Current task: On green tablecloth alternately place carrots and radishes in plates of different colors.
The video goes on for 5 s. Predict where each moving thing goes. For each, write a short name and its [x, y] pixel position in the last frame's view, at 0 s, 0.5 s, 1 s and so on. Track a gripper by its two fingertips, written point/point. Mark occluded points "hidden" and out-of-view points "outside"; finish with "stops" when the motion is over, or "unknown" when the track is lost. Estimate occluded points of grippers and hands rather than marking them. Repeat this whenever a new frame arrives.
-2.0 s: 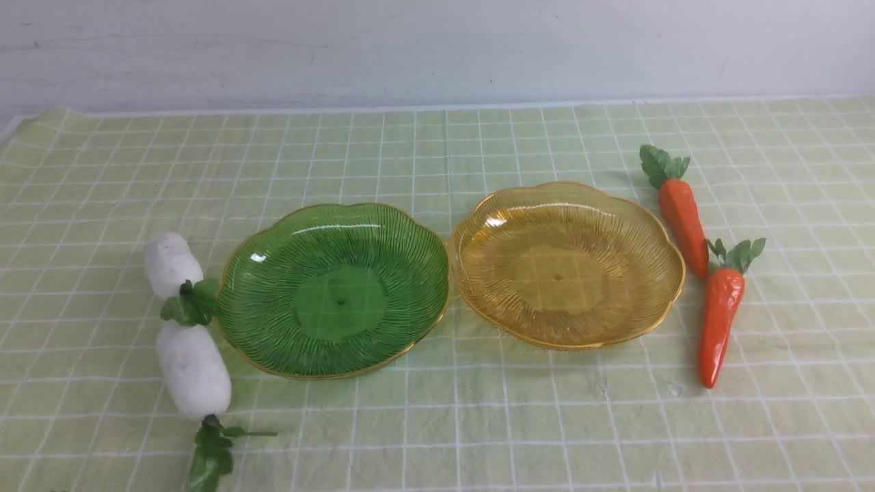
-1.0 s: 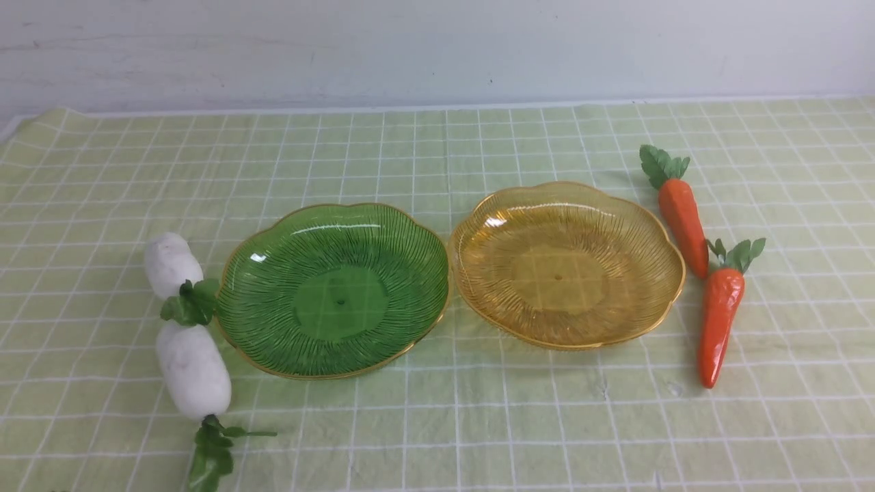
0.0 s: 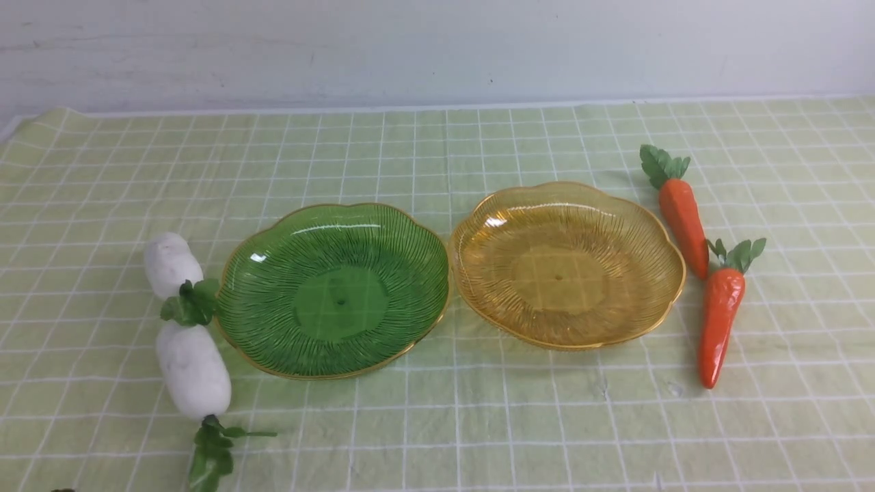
orange carrot: [722, 310] [722, 310] [722, 310] [722, 310] [722, 310] [733, 270] [744, 230] [720, 215] [644, 237] [584, 254] [582, 254]
orange carrot: [680, 209] [680, 209] [680, 209] [680, 209] [680, 209] [680, 209] [680, 209] [680, 209] [680, 209] [682, 204] [693, 180]
robot's left gripper: outside [103, 468]/[103, 468] [163, 469]/[163, 469] outside outside stops
robot's right gripper: outside outside outside [810, 365]/[816, 366] [717, 309]/[762, 313] [709, 327]/[754, 337] [730, 337]/[756, 342] [650, 219]/[675, 219] [600, 246]/[650, 239] [682, 177]/[734, 181] [668, 230]/[711, 233]

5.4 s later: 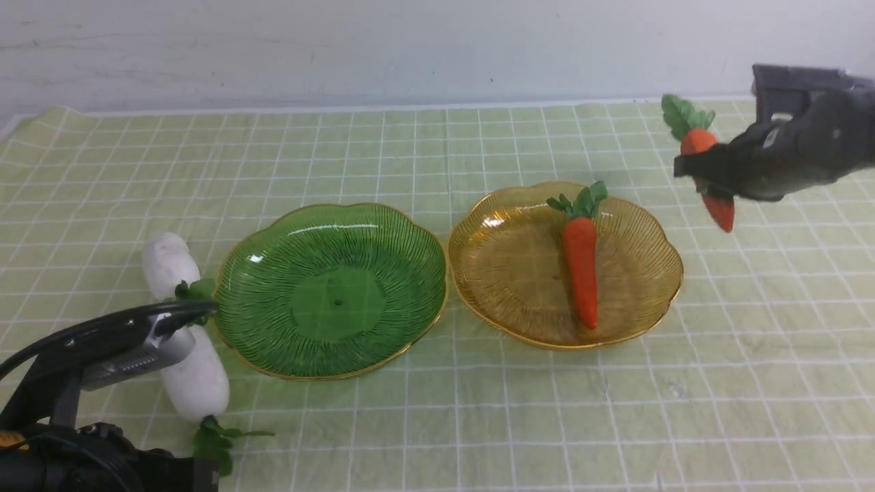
orange carrot: [703, 160] [646, 218] [600, 265] stops
white radish: [200, 391] [200, 391] [200, 391] [200, 391] [198, 391] [187, 400] [165, 408] [186, 332] [290, 313] [353, 302] [353, 302]
white radish: [178, 277] [178, 277] [178, 277] [178, 277] [177, 277] [173, 280] [162, 297] [145, 306] [165, 298] [175, 294] [171, 296]
robot's left gripper: outside outside [170, 491]/[189, 488] [130, 399]/[186, 385] [158, 370]/[207, 350] [166, 382]/[209, 363] [123, 403]/[174, 391] [185, 295]/[235, 288] [321, 266]/[363, 256] [260, 177]/[322, 179] [113, 243]/[174, 231]
robot's right gripper: [705, 187]/[725, 187] [640, 255]/[660, 255] [615, 278]/[665, 274] [655, 233]/[668, 232] [761, 361]/[761, 361] [765, 360]/[766, 360] [765, 360]/[766, 360] [766, 360]/[766, 360] [766, 360]/[766, 360] [761, 350]/[761, 350] [758, 343]/[759, 343]

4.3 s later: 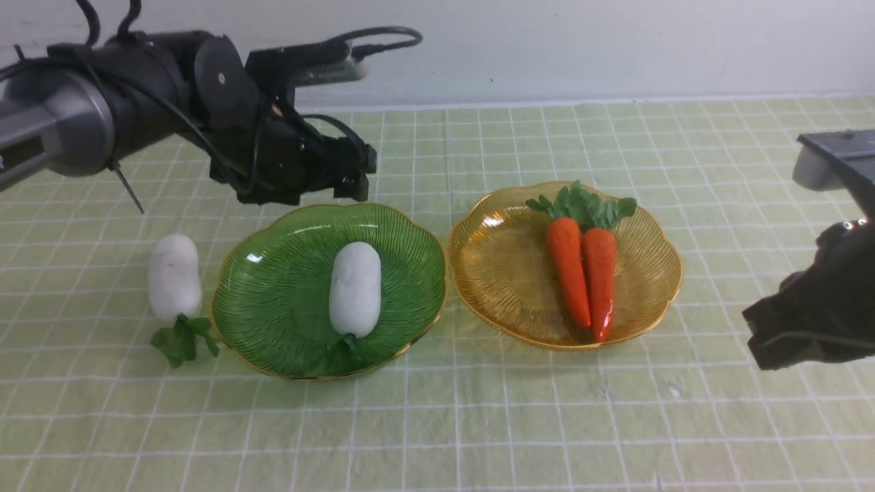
white radish: [176, 294] [172, 295] [163, 300] [213, 300] [279, 297] [289, 299] [297, 301] stops
robot's left gripper: [307, 197]/[365, 193] [112, 223]/[176, 212] [132, 276]/[178, 267] [121, 243]/[168, 241] [275, 270]/[315, 272] [274, 254]/[319, 256] [293, 244]/[295, 244] [290, 244]/[290, 244] [265, 192]/[265, 192] [248, 147]/[248, 147] [185, 71]/[185, 71]
robot's right gripper: [762, 354]/[763, 353] [760, 348]/[760, 348] [758, 342]/[758, 342] [755, 335]/[755, 335] [817, 326]/[817, 326] outside outside outside outside outside outside

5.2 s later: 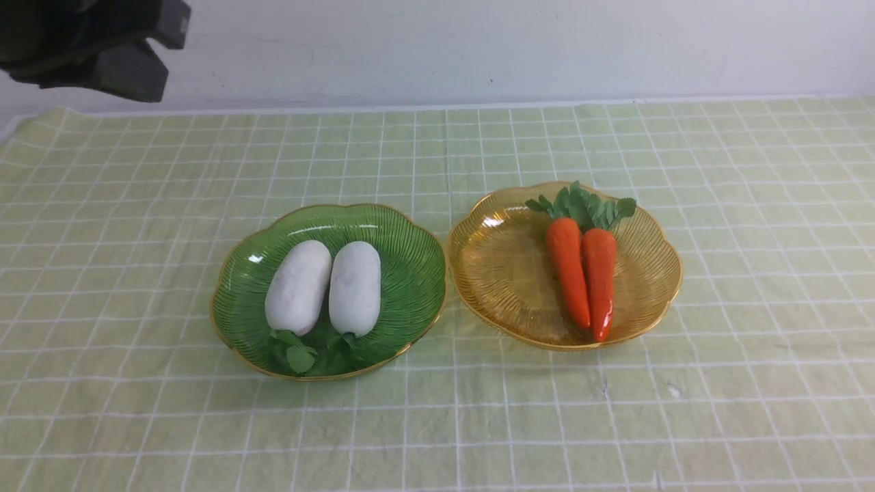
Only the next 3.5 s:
robot's left gripper: [152, 82]/[152, 82] [30, 260]/[30, 260] [61, 308]/[61, 308] [73, 329]/[73, 329] outside outside stops

